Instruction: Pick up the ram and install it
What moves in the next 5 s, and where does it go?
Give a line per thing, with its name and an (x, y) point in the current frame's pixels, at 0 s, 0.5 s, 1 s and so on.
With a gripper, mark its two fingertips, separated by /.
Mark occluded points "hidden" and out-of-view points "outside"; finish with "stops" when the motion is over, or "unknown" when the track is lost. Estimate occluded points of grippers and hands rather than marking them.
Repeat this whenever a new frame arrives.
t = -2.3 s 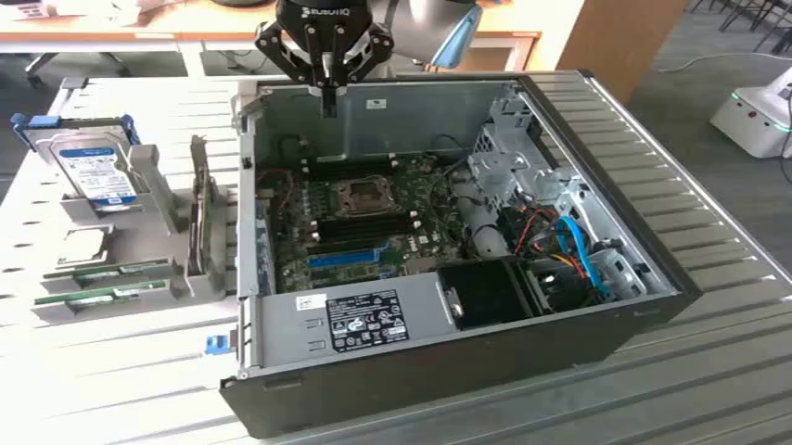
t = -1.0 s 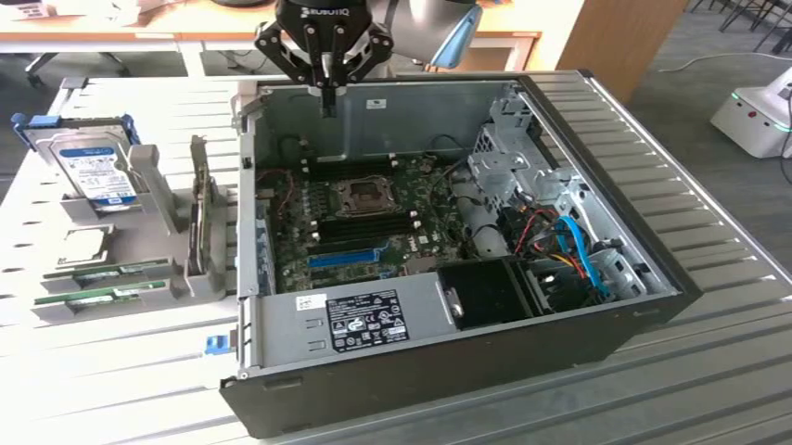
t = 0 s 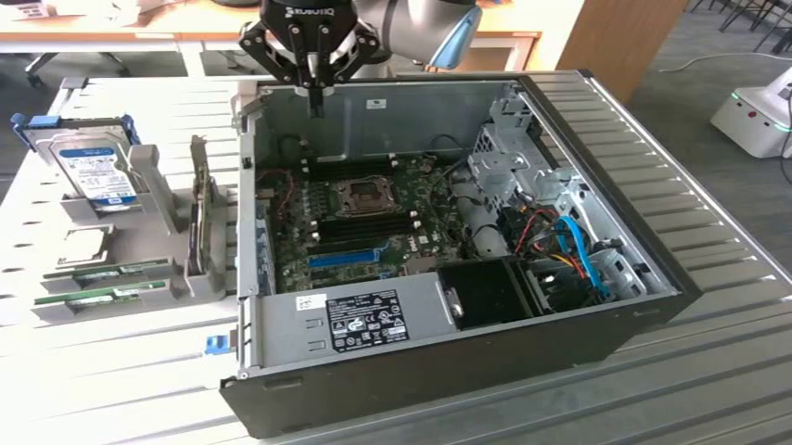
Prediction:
black two-finger gripper: (313, 116)/(321, 116) (307, 117)/(315, 117) (301, 117)/(309, 117) (295, 117)/(303, 117) (288, 117)/(296, 117) (282, 117)/(289, 117) (275, 117)/(282, 117) (268, 118)/(276, 118) (261, 119)/(270, 119) (255, 119)/(264, 119) (249, 120)/(257, 120)

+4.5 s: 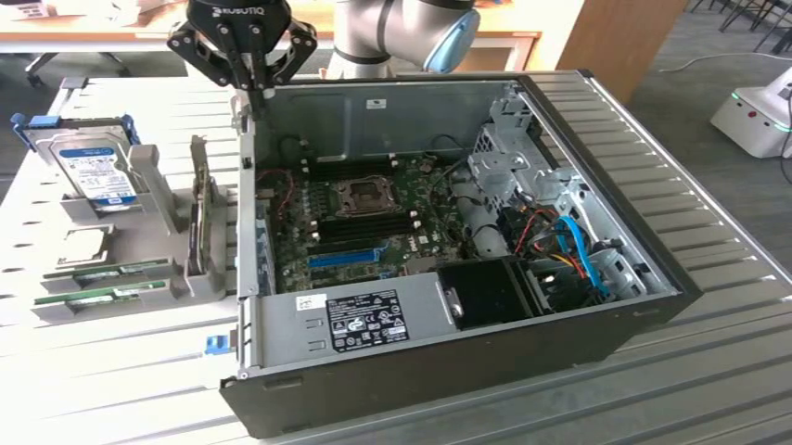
black two-finger gripper: (255, 119)/(264, 119) (249, 120)/(257, 120) (243, 120)/(252, 120) (238, 121)/(246, 120) (230, 121)/(239, 120) (222, 122)/(231, 121) (215, 122)/(223, 121) (206, 122)/(215, 122) (197, 123)/(207, 122) (189, 124)/(198, 122) (181, 124)/(189, 123)

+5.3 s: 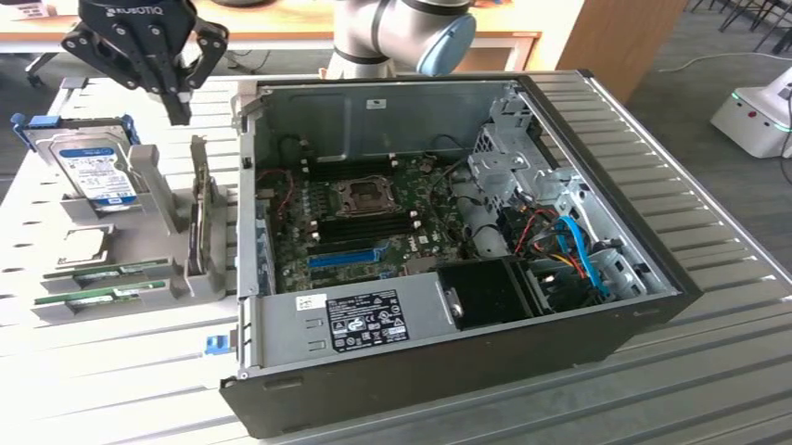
black two-finger gripper: (176, 125)/(184, 124) (164, 126)/(173, 124) (152, 126)/(161, 125) (140, 127)/(149, 126) (127, 127)/(137, 126) (115, 128)/(125, 127) (103, 128)/(113, 127) (90, 130)/(100, 129) (78, 130)/(88, 129) (67, 131)/(77, 130) (56, 132)/(67, 131)

